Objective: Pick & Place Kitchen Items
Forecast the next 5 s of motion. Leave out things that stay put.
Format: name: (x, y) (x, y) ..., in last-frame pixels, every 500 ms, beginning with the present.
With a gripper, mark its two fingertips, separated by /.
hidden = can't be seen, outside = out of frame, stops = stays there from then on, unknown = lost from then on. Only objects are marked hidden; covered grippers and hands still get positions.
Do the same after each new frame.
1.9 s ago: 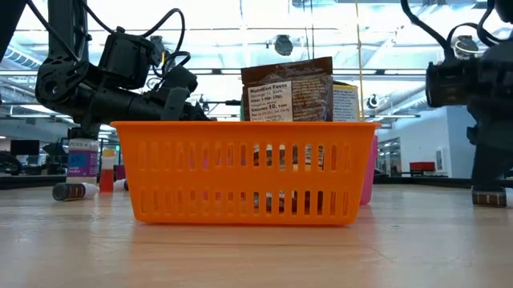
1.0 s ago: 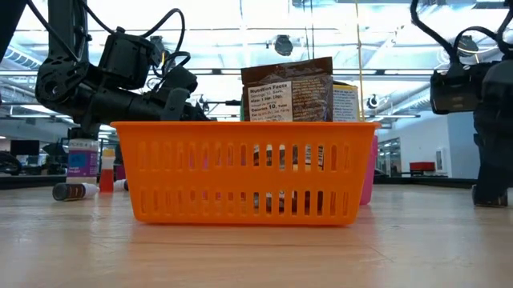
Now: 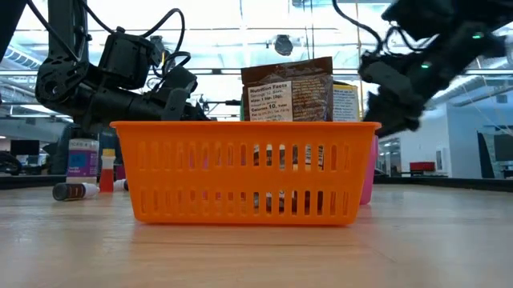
robot's left gripper: (237, 142)/(238, 140) (237, 142)/(238, 140) (237, 142)/(239, 139) (237, 139)/(239, 136) (236, 138)/(239, 135) (209, 115)/(214, 113) (175, 104)/(181, 104) (180, 105)/(183, 108) (184, 118)/(182, 129) (190, 119)/(180, 131) (189, 127)/(181, 136)
robot's right gripper: (353, 129)/(355, 130) (325, 114)/(327, 115) (305, 123)/(307, 124) (285, 135)/(287, 136) (282, 134)/(288, 138) (282, 134)/(288, 137) (282, 134)/(288, 137) (282, 134)/(287, 137) (282, 134)/(287, 137) stops

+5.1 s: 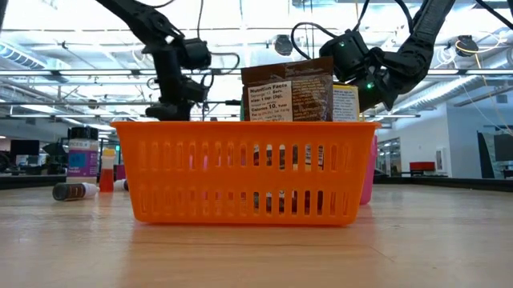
robot's left gripper: (188, 131)/(179, 138) (193, 134)/(182, 137) (194, 140)/(180, 144) (195, 146)/(181, 151) (196, 157)/(183, 163) (197, 153)/(184, 158) (200, 152)/(186, 158) (203, 152)/(191, 158) (203, 153)/(194, 158) (201, 157)/(191, 163) (199, 159)/(194, 162)

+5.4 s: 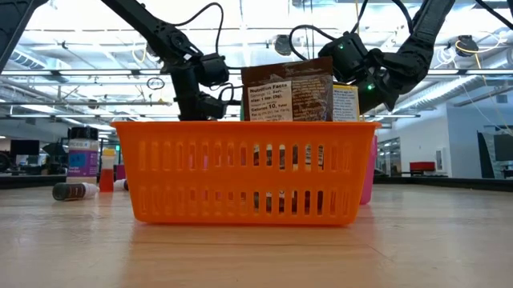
small pink package: (131, 172) (117, 173) (106, 174) (106, 174) (106, 174) (106, 174) (106, 174) (108, 174) (114, 174) stops
robot's left gripper: (197, 159)/(197, 159) (193, 150)/(193, 150) (191, 143)/(191, 143) (181, 145)/(182, 145) (176, 143)/(187, 145) (173, 144)/(196, 144) (168, 159)/(193, 157) (167, 168)/(192, 169) (174, 176)/(195, 179) (176, 171)/(191, 177) (175, 160)/(190, 166)
robot's right gripper: (282, 136)/(286, 139) (282, 136)/(286, 139) (282, 137)/(287, 140) (283, 138)/(287, 140) (282, 137)/(286, 140) (281, 137)/(285, 140) (281, 137)/(285, 141) (281, 138)/(285, 141) (281, 138)/(285, 142) (281, 133)/(285, 136) (289, 109)/(293, 114)

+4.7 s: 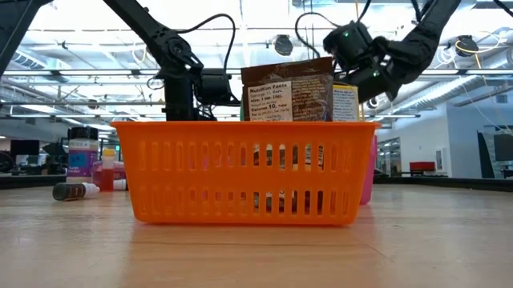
blue and red patterned tin: hidden hidden (201, 75) (190, 23) (168, 9) (155, 21) (197, 54) (211, 66) (216, 162) (216, 178) (216, 178)
brown pouch with nutrition label: (288, 136) (288, 136) (288, 136) (288, 136) (288, 136) (288, 136) (288, 136) (290, 136) (303, 135) (304, 130) (304, 130)
robot's left gripper: (176, 171)/(191, 177) (179, 144)/(193, 149) (196, 76)/(206, 72) (187, 20)/(193, 5) (165, 22)/outside (167, 30)/outside (204, 71)/(190, 32) (215, 86)/(207, 45) (216, 86)/(207, 43) (215, 55)/(208, 7) (164, 45)/(163, 14)
robot's right gripper: (281, 121)/(285, 125) (296, 111)/(299, 116) (301, 117)/(304, 121) (301, 117)/(304, 121) (299, 115)/(303, 119) stops

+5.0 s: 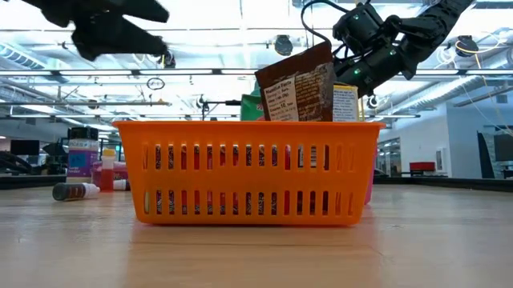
small yellow bottle: hidden hidden hidden hidden hidden hidden hidden hidden (121, 86) (172, 99) (222, 112)
robot's left gripper: (164, 45)/(163, 14) (91, 69)/(76, 46) (56, 87)/(38, 71) (30, 95)/(7, 77) (12, 125)/outside (6, 146)/outside (11, 142)/(4, 135) (70, 103)/(69, 97) (160, 72)/(161, 67) (208, 77)/(211, 73) (239, 101)/(243, 98)

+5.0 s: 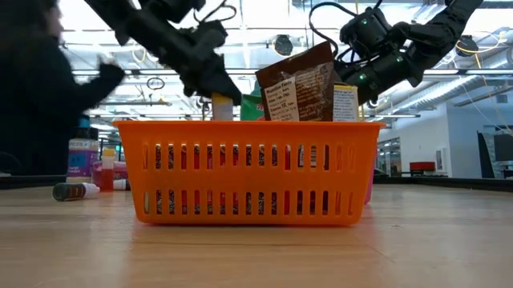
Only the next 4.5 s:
robot's left gripper: (239, 101)/(243, 98) (254, 129)/(259, 127) (253, 139)/(261, 135) (245, 134)/(253, 130) (198, 125)/(201, 123) (164, 132)/(164, 134) (131, 144)/(131, 145) (121, 155)/(123, 155) stops

